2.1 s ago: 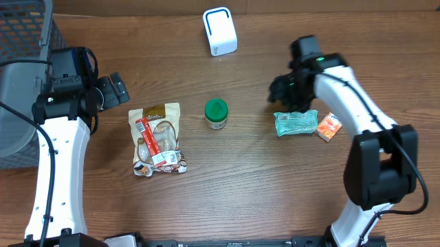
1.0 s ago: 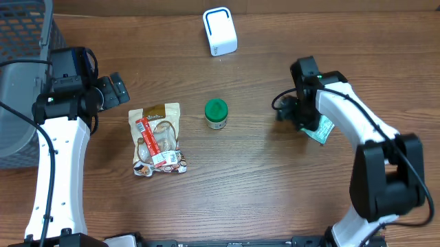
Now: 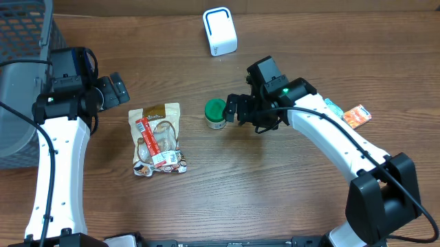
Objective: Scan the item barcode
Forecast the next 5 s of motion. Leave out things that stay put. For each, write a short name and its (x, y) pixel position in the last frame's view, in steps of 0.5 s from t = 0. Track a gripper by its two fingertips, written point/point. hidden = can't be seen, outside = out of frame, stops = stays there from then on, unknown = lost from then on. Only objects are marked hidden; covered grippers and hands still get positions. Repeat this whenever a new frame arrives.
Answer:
green-lidded jar: (216, 114) (216, 114) (216, 114) (216, 114) (216, 114) (219, 116) (227, 123) (233, 131) stops
robot's right gripper: (224, 115)/(254, 120) (223, 112)/(252, 117) (229, 93)/(258, 99) (216, 81)/(251, 83) (203, 101)/(235, 98) (209, 113)/(233, 111) (225, 126)/(248, 124) (222, 134)/(245, 131) (222, 137)/(249, 132) stops

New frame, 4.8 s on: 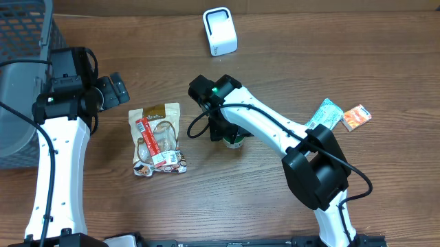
green-lidded jar: (233, 134) (233, 134) (233, 134) (233, 134) (233, 134) (233, 134) (233, 134) (234, 132) (236, 130) (243, 121) (236, 117)
robot's right gripper: (224, 137)/(247, 133) (220, 138)/(249, 133) (215, 129)/(248, 126) (222, 130)/(251, 129) (225, 135)/(250, 133) (225, 134)/(248, 133) (227, 137)/(249, 136) (232, 140)/(252, 139) (224, 125)/(244, 132) (233, 115)/(247, 133) (225, 110)/(235, 131)

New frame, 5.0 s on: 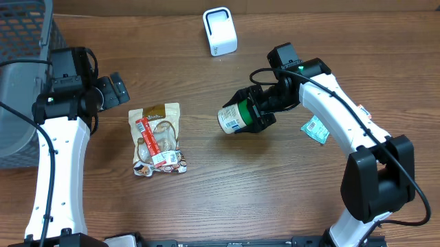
green-lidded jar: (236, 117) (242, 105) (254, 94) (251, 72) (236, 42) (220, 13) (218, 7) (220, 4) hidden hidden (276, 90)
robot's right gripper: (225, 110)/(235, 131) (226, 94)/(235, 115) (254, 86)/(271, 99) (245, 63)/(266, 65) (232, 26)/(254, 26) (210, 10)/(228, 8) (208, 7)/(226, 5) (212, 2)/(229, 2) outside outside (264, 79)/(286, 82)

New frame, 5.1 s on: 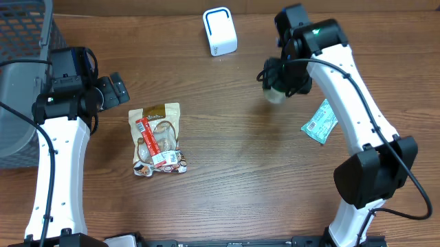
green-lidded jar: (276, 90) (283, 113) (297, 120) (304, 123) stops
red stick packet: (151, 142) (151, 142) (151, 142) (151, 142) (151, 142) (151, 142) hidden (151, 142) (157, 140) (172, 134) (187, 128)
robot's right gripper: (267, 88)/(289, 90) (274, 112)/(294, 114) (289, 122)/(309, 126) (292, 119)/(320, 123) (241, 92)/(262, 93) (159, 141)/(172, 133) (149, 155)/(158, 147) (152, 153)/(160, 146) (157, 155)/(162, 151) (163, 152)/(163, 152) (190, 137)/(190, 137)

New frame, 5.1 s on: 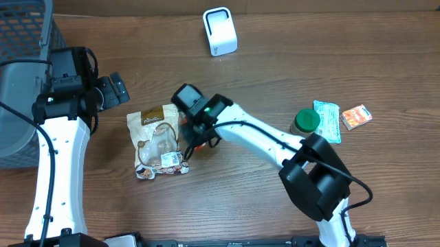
red stick packet: (190, 127) (207, 125) (210, 120) (216, 123) (225, 136) (234, 148) (234, 148) (232, 146) (231, 143) (219, 121) (208, 89)
robot's right gripper: (197, 135)/(197, 135) (215, 134)/(215, 134) (220, 131)/(220, 131) (236, 132)/(236, 132) (255, 167)/(255, 167) (257, 165)/(257, 165) (257, 164)/(257, 164) (255, 162)/(255, 162) (253, 160)/(253, 160) (239, 136)/(239, 136) (227, 101)/(227, 101)

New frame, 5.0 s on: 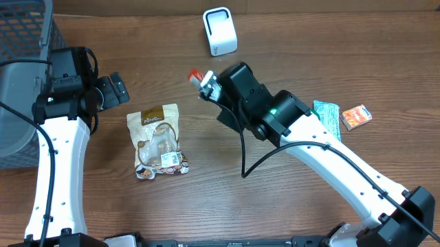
red stick packet: (208, 89) (229, 10) (234, 17) (239, 23) (237, 33) (233, 34) (234, 28) (237, 20) (249, 47) (263, 83) (277, 118)
robot's right gripper: (227, 101)/(227, 101) (238, 19)/(238, 19) (252, 20)/(252, 20) (251, 34)/(251, 34) (246, 40)/(246, 40) (243, 43)/(243, 43) (244, 44)/(244, 44) (248, 32)/(248, 32) (246, 42)/(246, 42) (266, 119)/(266, 119) (254, 123)/(270, 123)

